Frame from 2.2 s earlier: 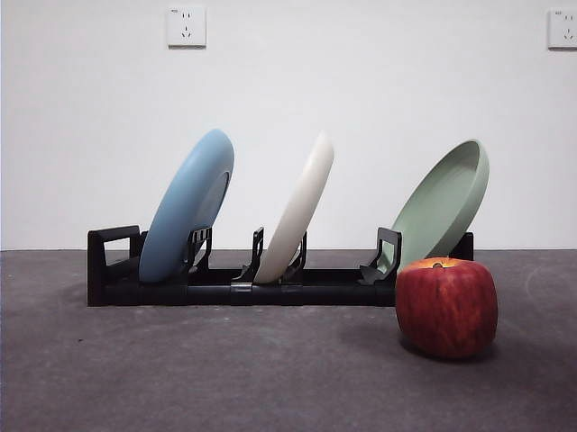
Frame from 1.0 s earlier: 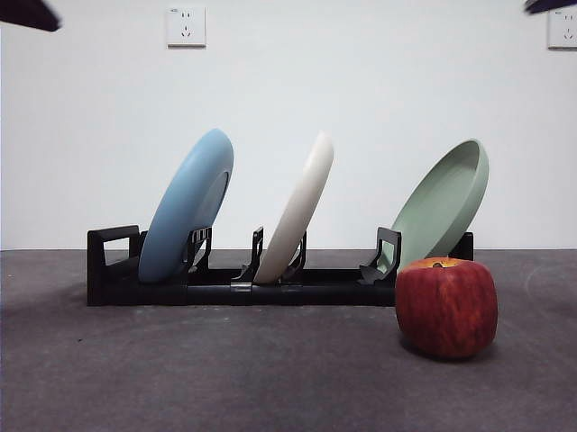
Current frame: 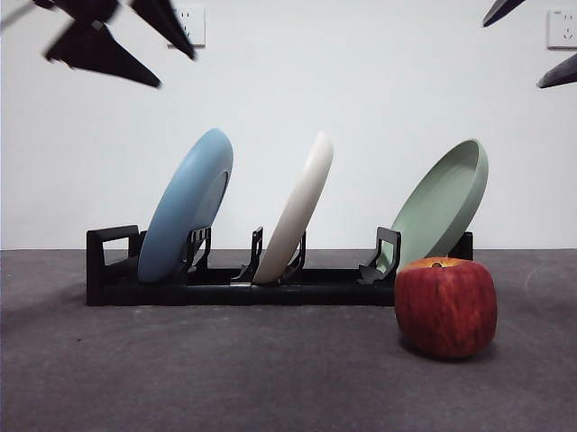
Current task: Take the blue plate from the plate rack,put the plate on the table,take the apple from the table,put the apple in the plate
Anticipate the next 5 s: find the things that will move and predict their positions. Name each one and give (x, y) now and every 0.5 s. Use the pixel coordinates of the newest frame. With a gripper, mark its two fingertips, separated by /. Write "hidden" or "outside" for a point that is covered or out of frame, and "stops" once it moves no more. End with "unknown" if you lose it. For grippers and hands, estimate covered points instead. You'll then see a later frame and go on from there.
blue plate: (187, 206) (187, 206) (187, 205) (194, 167) (159, 45) (124, 30) (167, 165) (204, 280) (220, 332) (225, 343) (225, 343)
left gripper: (160, 85)/(195, 58) (196, 145)/(235, 129) (202, 150)/(227, 147) (216, 110)/(230, 115) outside outside (240, 164)/(251, 176) (258, 282)/(265, 294) (263, 308)/(297, 338) (255, 254)/(330, 311) outside
right gripper: (483, 25)/(538, 86) (483, 25)/(538, 86) (483, 26)/(538, 86) (483, 26)/(538, 86) (483, 26)/(538, 86) (485, 27)/(540, 87) (485, 27)/(540, 87) (485, 27)/(540, 87) (486, 34)/(542, 95) (477, 52)/(539, 112) (427, 124)/(509, 168)

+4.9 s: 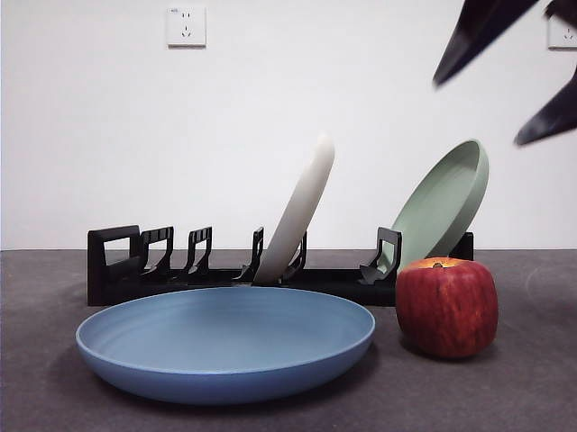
red apple: (446, 308) (446, 308) (451, 304) (318, 217) (239, 301) (224, 305) (219, 307) stops
right gripper: (435, 85)/(516, 143) (400, 270)/(483, 265) (410, 318)/(495, 293) (272, 227)/(362, 218) (193, 317)/(285, 297) (175, 310)/(279, 296) (281, 67)/(354, 94) outside (426, 163)/(434, 171) (425, 155)/(432, 163) (425, 155)/(432, 163)

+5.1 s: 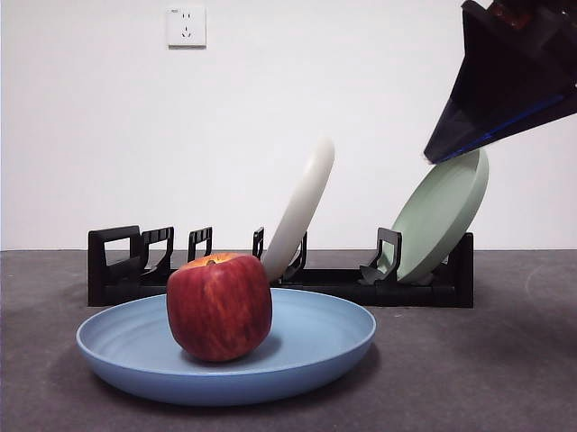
right gripper: (425, 155)/(432, 163) (425, 155)/(432, 163) (438, 139)/(445, 148) (473, 97)/(481, 106) outside outside outside outside outside outside outside

